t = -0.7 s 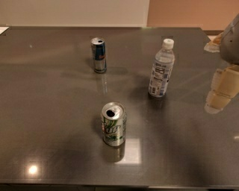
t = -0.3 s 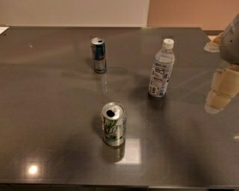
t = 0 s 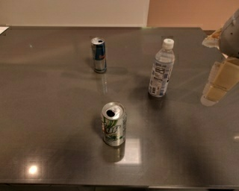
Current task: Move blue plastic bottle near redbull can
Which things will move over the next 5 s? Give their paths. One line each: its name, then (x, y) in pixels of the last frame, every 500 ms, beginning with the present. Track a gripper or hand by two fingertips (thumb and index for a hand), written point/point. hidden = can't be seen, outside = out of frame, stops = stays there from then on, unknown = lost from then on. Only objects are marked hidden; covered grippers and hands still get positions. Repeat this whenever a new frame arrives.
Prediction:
clear plastic bottle with white cap and blue label: (161, 69) (161, 69) (161, 69) (161, 69) (161, 69) (161, 69) (161, 68) (161, 66) (153, 59) (140, 51) (126, 45)
robot gripper: (206, 102)/(204, 43) (192, 88)/(195, 37) (178, 80)/(186, 35) (168, 77)/(180, 37) (165, 76)/(177, 41) (162, 77)/(174, 47) (162, 73)/(169, 54) (160, 68)/(165, 57) (152, 62)/(156, 51) (139, 54)/(144, 43) (125, 47)/(129, 37)

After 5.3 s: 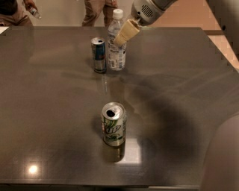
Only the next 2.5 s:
clear plastic bottle with white cap and blue label: (117, 42) (117, 45) (117, 48) (117, 51) stops
small clear water bottle: (33, 11) (45, 15) (53, 18) (53, 19) (50, 19) (48, 19)
robot gripper: (116, 44)/(120, 34) (115, 47)/(120, 36) (116, 50)/(120, 39) (116, 52)/(120, 42) stops
human hand on the left: (28, 10)/(36, 11) (40, 13)/(49, 15) (48, 15)/(57, 18) (49, 16)/(58, 20) (45, 15)/(54, 20) (43, 15)/(52, 19)

